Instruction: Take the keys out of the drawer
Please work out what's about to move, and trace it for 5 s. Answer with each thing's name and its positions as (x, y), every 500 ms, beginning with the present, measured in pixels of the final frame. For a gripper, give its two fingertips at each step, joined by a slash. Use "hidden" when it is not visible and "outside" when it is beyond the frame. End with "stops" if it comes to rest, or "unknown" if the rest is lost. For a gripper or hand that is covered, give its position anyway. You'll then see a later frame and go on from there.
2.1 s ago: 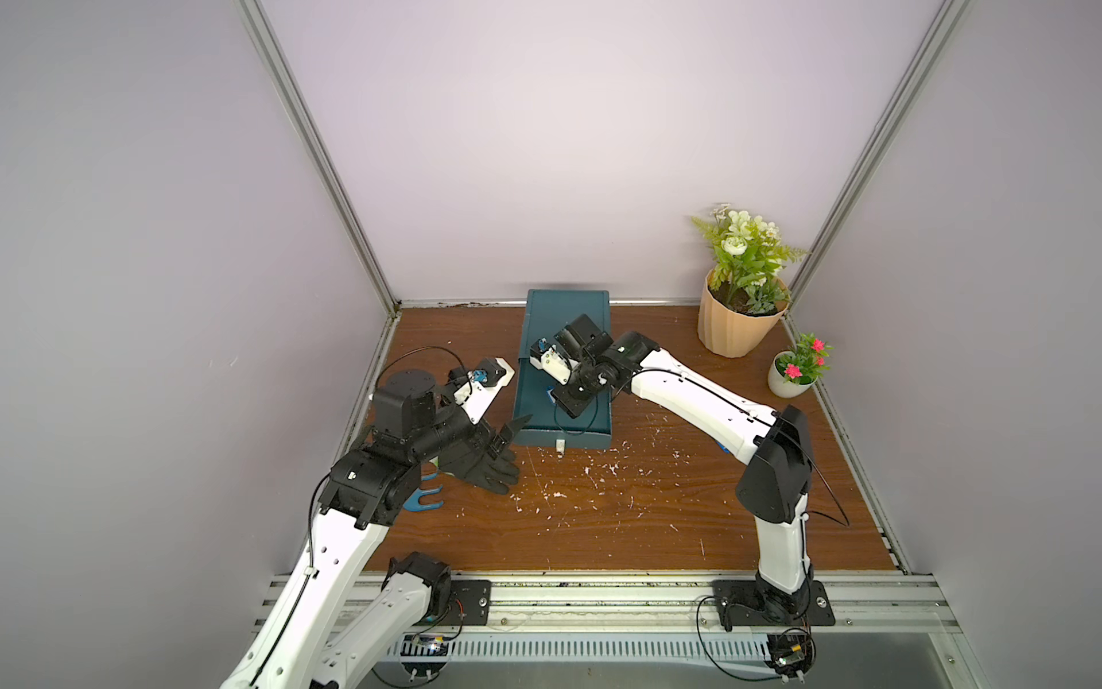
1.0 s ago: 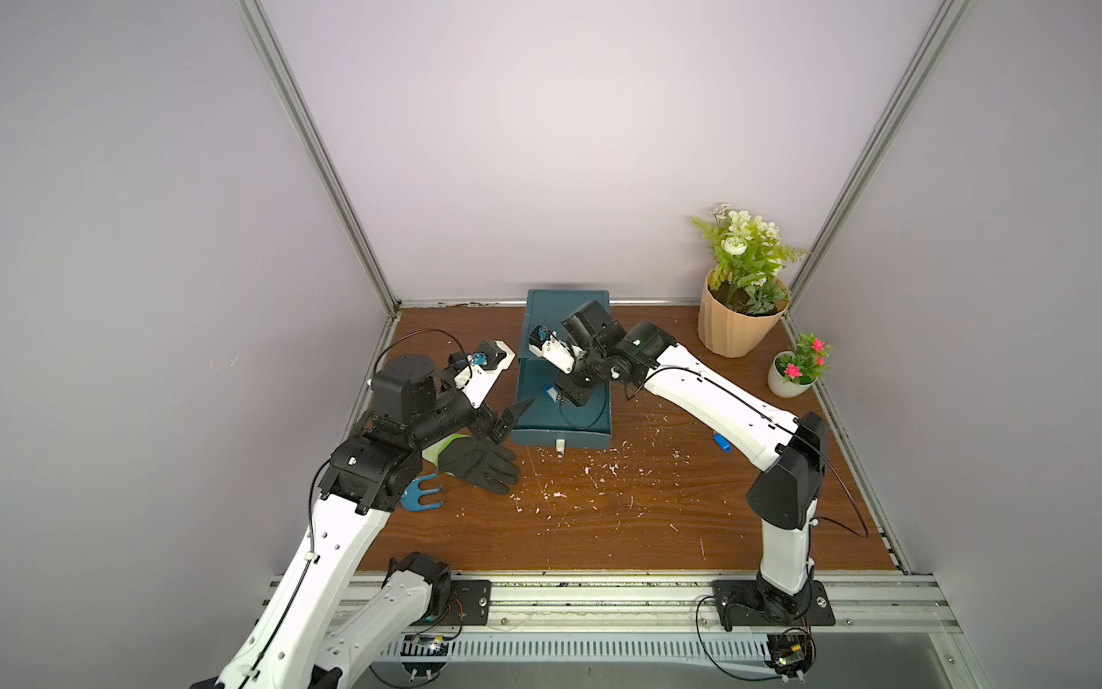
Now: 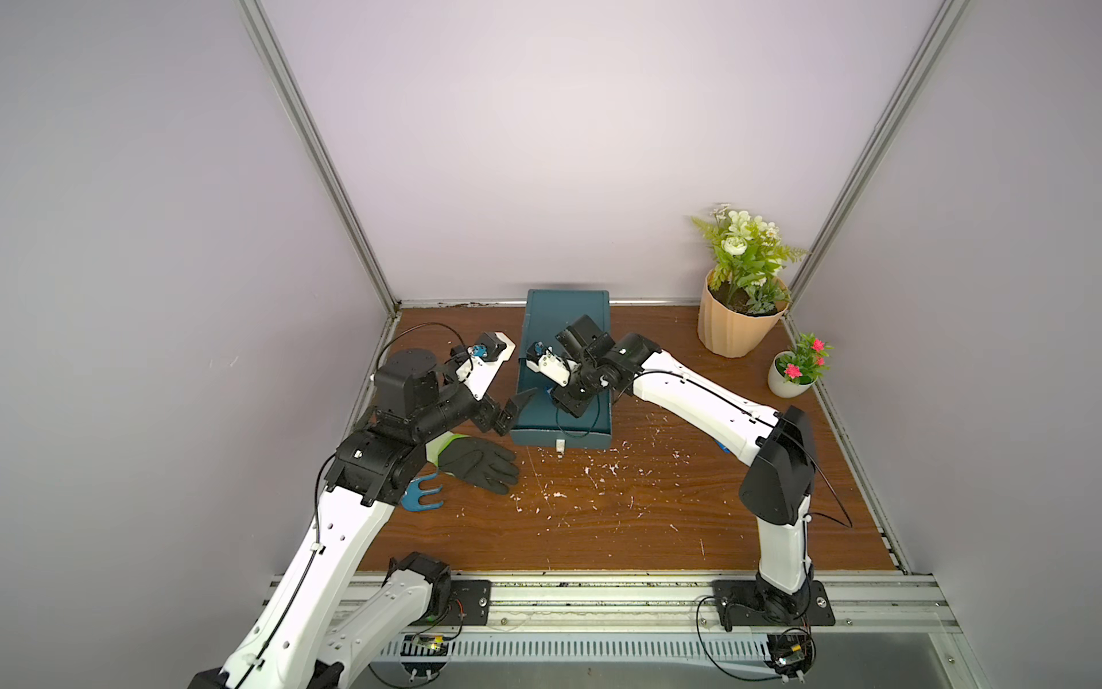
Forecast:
key with blue tag: (556, 396) (555, 395) (567, 380) (595, 366) (658, 380) (699, 416) (696, 442) (688, 449) stops
robot's left gripper: (499, 354)/(535, 389) (498, 356)/(534, 392) (495, 354)/(532, 391) (518, 343)/(554, 381) (596, 349)/(623, 394) (638, 355)/(663, 401) (642, 362)/(668, 406) (623, 363)/(650, 400) (567, 397)/(598, 431) (553, 442)/(577, 471) (548, 458)/(572, 482)
robot's right gripper: (553, 402)/(560, 392) (556, 400)/(556, 399) (559, 379)/(559, 379) (596, 344)/(596, 344) (677, 339)/(677, 338) (703, 401)/(703, 401) (704, 430)/(707, 430) (703, 386)/(712, 386) (674, 324)/(684, 326) (607, 277)/(618, 278) (600, 289)/(615, 291)

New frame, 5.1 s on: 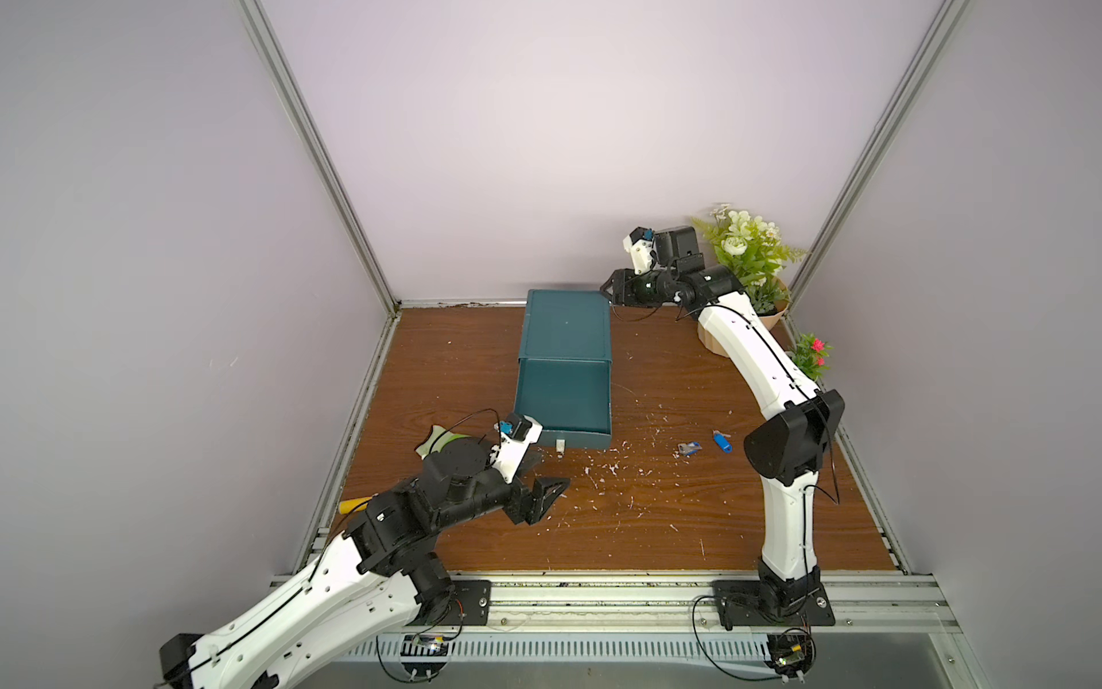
teal drawer with pull tab: (561, 401) (561, 401) (561, 401) (561, 401) (561, 382) (562, 369) (563, 355) (563, 347) stops
robot's left gripper: (544, 457)/(569, 481) (523, 457)/(549, 474) (538, 459)/(561, 467) (547, 439)/(555, 440) (550, 413)/(557, 413) (550, 401)/(558, 399) (556, 392)/(565, 387) (556, 385)/(564, 378) (557, 390)/(564, 376) (557, 386)/(563, 368) (549, 402)/(554, 382)
robot's right gripper: (601, 289)/(616, 291) (601, 295)/(617, 297) (591, 318)/(606, 320) (590, 321)/(605, 322) (592, 327)/(606, 328) (592, 336)/(605, 337) (592, 337)/(605, 338) (594, 344)/(606, 344) stops

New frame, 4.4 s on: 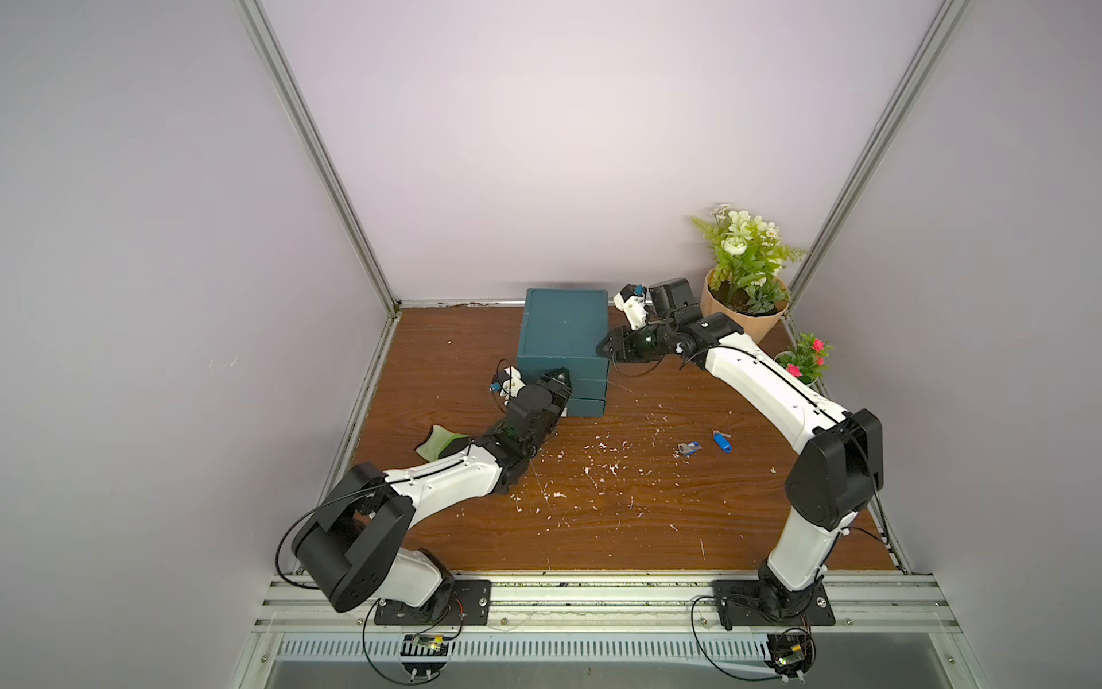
teal drawer with pull tab: (563, 367) (563, 367) (563, 367) (563, 367) (563, 367) (562, 372) (559, 383) (558, 394) (558, 402) (556, 409) (556, 412)
key with black tag: hidden hidden hidden hidden hidden hidden (561, 381) (560, 390) (558, 398) (558, 405) (556, 409)
key with black tag: hidden hidden hidden hidden hidden hidden (544, 383) (543, 394) (541, 402) (539, 410) (537, 414)
robot's left gripper: (557, 386)/(563, 369) (552, 397)/(557, 378) (546, 415)/(548, 399) (556, 403)/(557, 390) (565, 394)/(565, 388) (563, 396)/(563, 396) (561, 412)/(561, 412) (560, 426)/(560, 425) (556, 434)/(557, 433) (556, 445)/(556, 445) (555, 448)/(556, 448)

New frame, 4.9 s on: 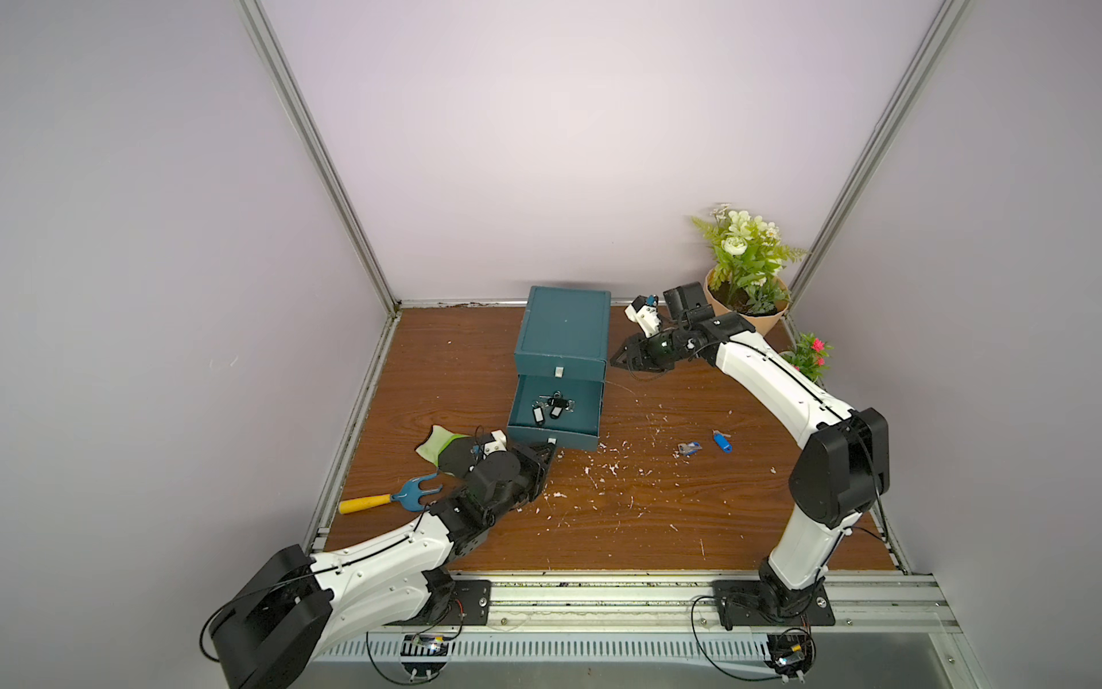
robot's left gripper: (555, 448)/(555, 447) (556, 451)/(556, 451) (553, 458)/(554, 452) (541, 462)/(546, 446) (492, 394)/(514, 373) (458, 413)/(488, 393) (463, 422)/(493, 404) stops
robot's right gripper: (610, 361)/(621, 363) (609, 362)/(620, 363) (609, 366)/(620, 368) (611, 355)/(623, 354) (578, 385)/(590, 373) (569, 420)/(577, 405) (556, 412)/(563, 397) (553, 414)/(560, 400) (553, 417)/(557, 408) (555, 409)/(556, 405) (555, 406)/(555, 405)

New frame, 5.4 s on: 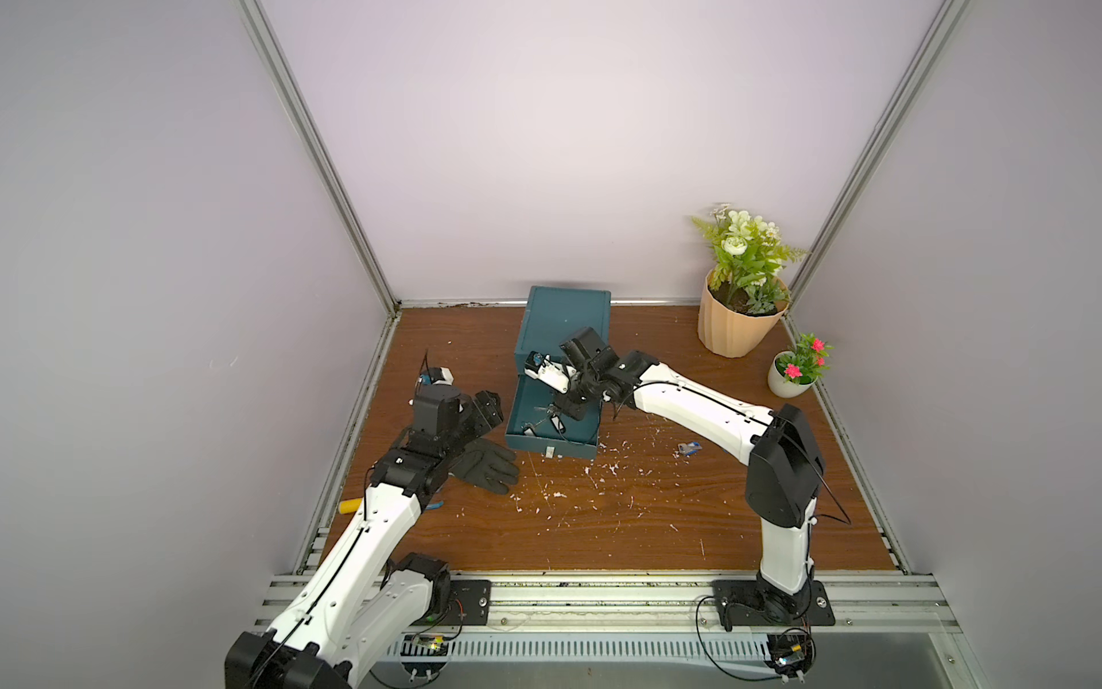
key with black tag: (558, 403) hidden hidden hidden hidden hidden (642, 417) (642, 419) (642, 419) hidden hidden
robot's left gripper: (466, 413)/(496, 396) (465, 409)/(495, 392) (463, 394)/(494, 379) (487, 367)/(520, 368) (538, 385)/(568, 411) (546, 388)/(572, 420) (537, 382)/(565, 408) (524, 379)/(557, 398) (496, 377)/(534, 390) (478, 402)/(518, 413) (480, 403)/(520, 415)
robot's right gripper: (553, 396)/(554, 395) (553, 394)/(554, 393) (549, 373)/(549, 372) (590, 386)/(591, 385) (645, 429)/(646, 429) (653, 413)/(654, 412) (640, 408)/(648, 406) (639, 384)/(650, 381) (574, 385)/(586, 377) (535, 422)/(547, 411) (538, 407)/(552, 396)

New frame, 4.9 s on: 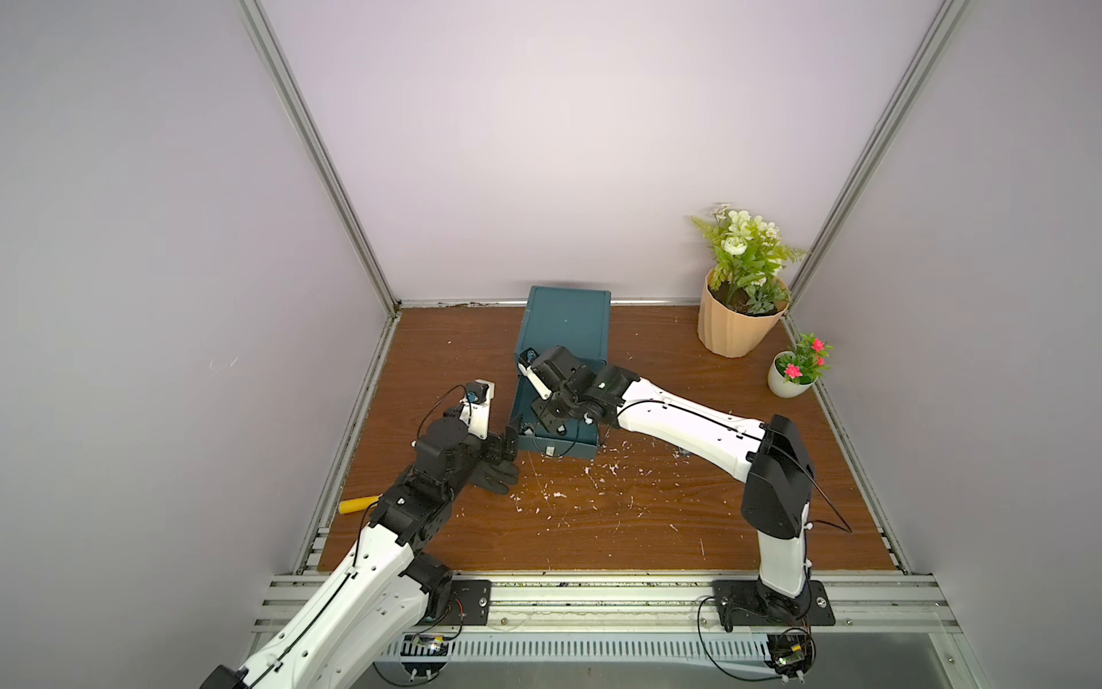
robot's left gripper: (480, 404)/(520, 414) (480, 403)/(521, 415) (479, 402)/(519, 413) (477, 401)/(518, 413) (475, 401)/(517, 412) (474, 398)/(515, 409) (471, 395)/(513, 404) (471, 392)/(513, 402) (483, 388)/(522, 400) (505, 383)/(540, 401) (543, 377)/(573, 402)
robot's right gripper: (536, 407)/(550, 396) (545, 407)/(559, 397) (546, 410)/(559, 400) (552, 414)/(559, 408) (553, 408)/(553, 408) (553, 407)/(553, 407) (556, 397)/(556, 396) (558, 388)/(558, 388) (563, 380)/(563, 380) (586, 385)/(586, 385) (643, 398)/(643, 398)

